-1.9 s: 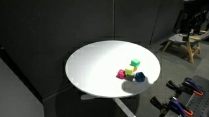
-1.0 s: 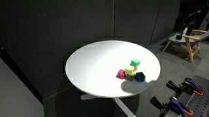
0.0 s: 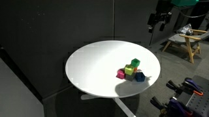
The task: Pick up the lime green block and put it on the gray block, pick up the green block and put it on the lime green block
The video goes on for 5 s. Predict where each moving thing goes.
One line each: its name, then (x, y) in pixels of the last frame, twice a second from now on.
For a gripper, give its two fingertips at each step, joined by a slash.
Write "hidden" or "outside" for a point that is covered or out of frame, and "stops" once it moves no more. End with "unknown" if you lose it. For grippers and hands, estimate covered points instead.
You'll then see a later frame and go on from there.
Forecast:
gripper: (161, 31)/(151, 33) (155, 36)/(146, 38) (154, 40)/(146, 43) (154, 40)/(146, 43) (152, 43)/(144, 46) (147, 47)/(140, 50) (144, 52)/(137, 55) (141, 54)/(134, 58) (139, 55)/(133, 59) (138, 57)/(132, 60) (138, 58)/(132, 61)

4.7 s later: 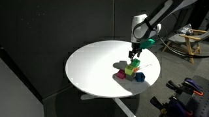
green block: (136, 63) (136, 63) (136, 63) (136, 62) (137, 60) (137, 57) (136, 56) (134, 58) (133, 60) (133, 62) (132, 63)
gripper: (138, 57)/(132, 61) (138, 58)/(132, 62) (138, 59)/(132, 63) (137, 61)/(133, 63) (138, 59)/(134, 61) (139, 56)/(135, 58) (137, 54)/(133, 57) (134, 56)/(131, 59) (133, 59)/(131, 62) (132, 59)/(130, 63) (132, 60)/(130, 64)

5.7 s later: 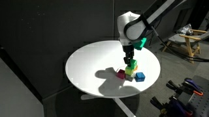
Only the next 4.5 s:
gripper: (132, 62)/(130, 66) (133, 60)/(129, 66) (132, 59)/(128, 65) (132, 56)/(127, 62) (136, 50)/(130, 55) (145, 44)/(137, 49) (154, 40)/(145, 45) (160, 37)/(151, 41) (165, 34)/(156, 37) (165, 33)/(156, 35)

